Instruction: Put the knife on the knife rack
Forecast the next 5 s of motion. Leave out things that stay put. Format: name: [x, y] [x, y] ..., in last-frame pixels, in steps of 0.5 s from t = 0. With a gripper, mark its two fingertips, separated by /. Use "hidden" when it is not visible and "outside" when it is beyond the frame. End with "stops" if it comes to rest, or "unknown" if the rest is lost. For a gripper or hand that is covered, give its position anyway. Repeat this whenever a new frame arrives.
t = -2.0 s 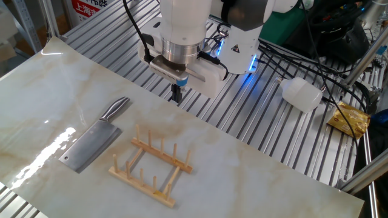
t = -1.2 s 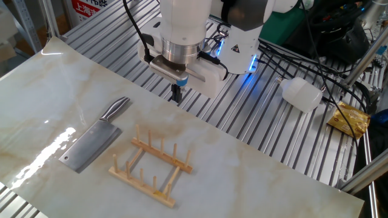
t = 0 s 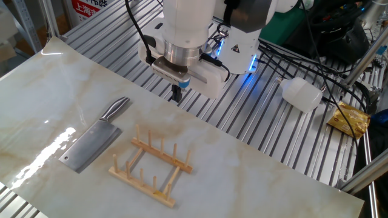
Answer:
gripper: [176, 100]/[176, 100] [176, 100]/[176, 100] [176, 100]/[176, 100] [177, 100]/[177, 100] [175, 100]/[175, 100] [172, 101]/[172, 101] [165, 104]/[165, 104] [155, 102]/[155, 102] [144, 102]/[144, 102] [140, 106]/[140, 106] [141, 106]/[141, 106]

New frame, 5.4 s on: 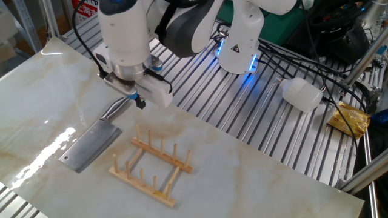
gripper: [141, 107]/[141, 107] [140, 106]/[140, 106] [131, 106]/[131, 106] [119, 104]/[119, 104] [116, 104]/[116, 104] [116, 104]/[116, 104] [112, 103]/[112, 103] [100, 100]/[100, 100] [102, 106]/[102, 106] [104, 108]/[104, 108] [104, 109]/[104, 109]

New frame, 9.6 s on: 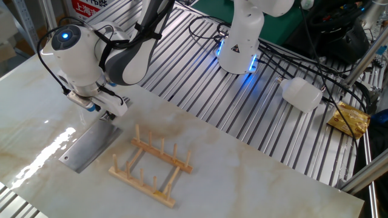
gripper: [107, 115]/[107, 115] [107, 115]/[107, 115] [98, 109]/[117, 120] stops

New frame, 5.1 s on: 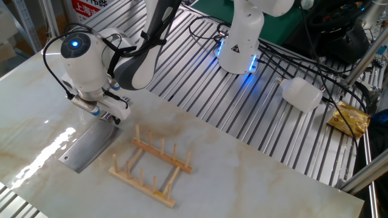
steel cleaver knife: [95, 137] [95, 137] [95, 137] [94, 137] [94, 136] [94, 136] [93, 135] [93, 134] [90, 130] [90, 124] [92, 118]
gripper: [97, 112]/[118, 122] [97, 113]/[118, 123] [97, 113]/[118, 123] [97, 113]/[118, 123] [97, 113]/[118, 123] [97, 113]/[118, 123] [105, 117]/[110, 119] [105, 113]/[109, 115] [102, 108]/[107, 111] [103, 99]/[107, 103] [109, 92]/[114, 96]

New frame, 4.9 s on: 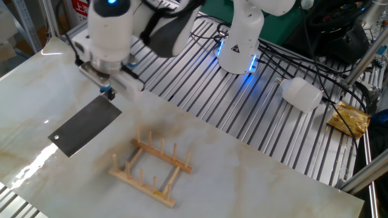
steel cleaver knife: [92, 119] [96, 117] [94, 117] [93, 121] [94, 122] [96, 123] [100, 123] [105, 122] [109, 123] [113, 124] [113, 125]
gripper: [106, 94]/[110, 98] [111, 91]/[116, 95] [109, 91]/[114, 95] [110, 93]/[114, 98] [110, 94]/[115, 98] [110, 95]/[115, 99] [117, 93]/[122, 98] [120, 94]/[125, 98] [126, 93]/[131, 98] [128, 95]/[133, 100] [130, 96]/[135, 100]

